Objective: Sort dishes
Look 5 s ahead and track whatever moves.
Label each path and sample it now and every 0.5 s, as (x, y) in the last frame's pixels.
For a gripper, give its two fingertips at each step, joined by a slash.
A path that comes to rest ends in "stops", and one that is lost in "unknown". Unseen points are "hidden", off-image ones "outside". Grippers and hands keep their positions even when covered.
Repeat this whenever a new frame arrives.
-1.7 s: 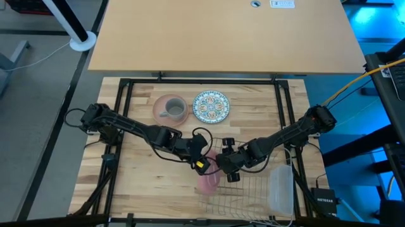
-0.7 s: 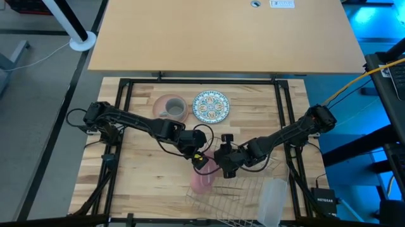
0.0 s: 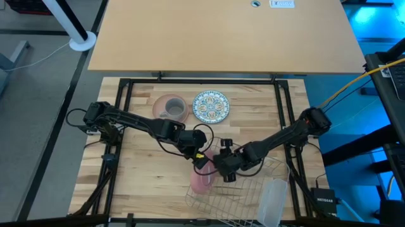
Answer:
wire dish rack with cutlery holder: (238, 183) (238, 183) (238, 183) (237, 183) (235, 183) (235, 183) (229, 183) stops
dark pink plate: (203, 172) (203, 172) (203, 172) (202, 172) (201, 172) (201, 172) (196, 169) stops
robot's left gripper: (201, 160)/(205, 164) (199, 161)/(203, 164) (202, 160)/(206, 163) (201, 160)/(205, 164) (202, 160)/(205, 164) (203, 160)/(206, 163) (196, 155)/(205, 163) (193, 152)/(203, 162) (198, 153)/(205, 165) stops
robot's right gripper: (218, 163)/(218, 157) (218, 162)/(217, 156) (218, 163)/(218, 157) (214, 160)/(215, 154) (214, 163)/(215, 157) (214, 163)/(215, 157) (213, 164)/(214, 158) (212, 164)/(213, 158) (209, 165)/(210, 159) (209, 165)/(210, 159) (219, 164)/(221, 159)

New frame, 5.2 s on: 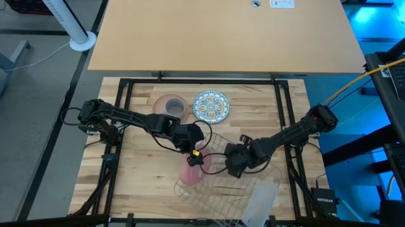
wire dish rack with cutlery holder: (228, 182) (232, 175) stops
dark pink plate: (196, 165) (199, 159) stops
robot's left gripper: (197, 151)/(203, 163) (196, 152)/(202, 164) (188, 138)/(195, 150) (178, 128)/(186, 140) (165, 121)/(171, 137) (153, 109)/(162, 124) (136, 95)/(147, 108) (147, 107)/(156, 114) (155, 109)/(163, 119) (160, 107)/(167, 118) (160, 109)/(165, 116)
robot's right gripper: (232, 158)/(234, 153) (237, 144)/(239, 139) (236, 144)/(238, 139) (235, 145)/(237, 140) (228, 144)/(230, 138) (224, 150)/(225, 144) (227, 157)/(228, 151) (225, 154)/(226, 148) stops

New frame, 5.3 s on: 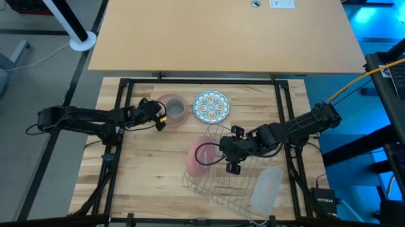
grey mug: (174, 109) (174, 107) (165, 96) (155, 85) (151, 90) (146, 94) (142, 98) stops
robot's left gripper: (162, 107)/(167, 114) (164, 108)/(165, 109) (165, 102)/(166, 104) (146, 92)/(148, 92) (133, 99)/(134, 99) (133, 104)/(135, 104) (135, 106)/(141, 106) (141, 114)/(147, 115) (144, 129)/(148, 131) (162, 127)/(163, 132) (164, 123)/(165, 128)

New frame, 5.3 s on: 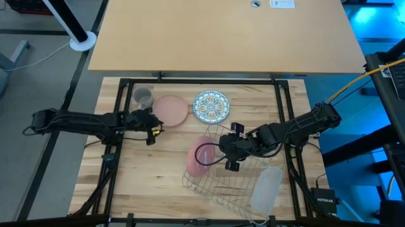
light pink plate: (170, 110) (170, 110) (170, 110) (169, 110) (168, 110) (166, 110) (164, 109) (170, 104) (175, 100) (186, 111) (203, 141)
robot's left gripper: (164, 124)/(165, 130) (164, 121)/(164, 128) (164, 123)/(164, 126) (163, 124)/(163, 125) (163, 125)/(163, 127) (163, 126)/(163, 126) (168, 126)/(168, 126) (175, 115)/(175, 115) (172, 109)/(172, 109) (170, 124)/(170, 124) (189, 151)/(189, 151)
robot's right gripper: (222, 150)/(223, 144) (222, 150)/(223, 144) (222, 150)/(223, 144) (222, 150)/(223, 144) (222, 150)/(223, 144) (222, 150)/(223, 144) (222, 150)/(223, 144) (223, 150)/(224, 143) (227, 141)/(229, 134) (232, 130)/(234, 124) (236, 127)/(238, 120)

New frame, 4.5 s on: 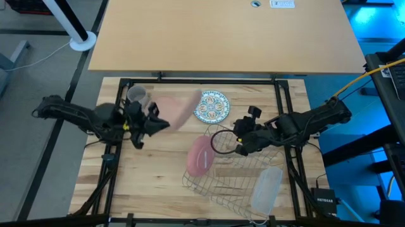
dark pink plate: (201, 156) (201, 156) (201, 156) (201, 156) (202, 154) (202, 154) (205, 152) stops
light pink plate: (186, 111) (203, 141) (214, 161) (219, 164) stops
robot's left gripper: (170, 124)/(170, 124) (189, 151)/(189, 151) (209, 169)/(209, 169) (213, 168)/(213, 168) stops
robot's right gripper: (232, 130)/(234, 124) (236, 127)/(238, 120) (238, 126)/(240, 120) (245, 125)/(246, 118) (245, 129)/(246, 122) (230, 145)/(229, 138) (220, 156)/(218, 150) (221, 164)/(218, 158) (217, 164)/(213, 158) (217, 160)/(214, 154) (217, 159)/(214, 153)

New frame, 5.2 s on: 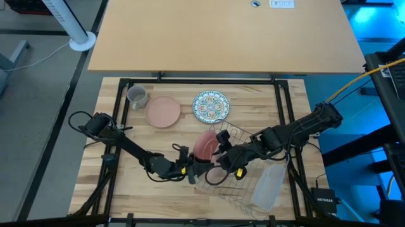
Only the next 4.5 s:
robot's left gripper: (213, 164)/(213, 166) (214, 165)/(214, 167) (212, 168)/(213, 170) (206, 170)/(205, 174) (193, 156)/(193, 161) (173, 122)/(176, 126) (164, 126)/(166, 129) (166, 124)/(168, 127) (167, 125)/(169, 128) (168, 122)/(168, 122)
robot's right gripper: (217, 159)/(214, 153) (221, 159)/(218, 153) (224, 159)/(221, 152) (225, 159)/(222, 153) (223, 154)/(220, 147) (227, 148)/(225, 141) stops

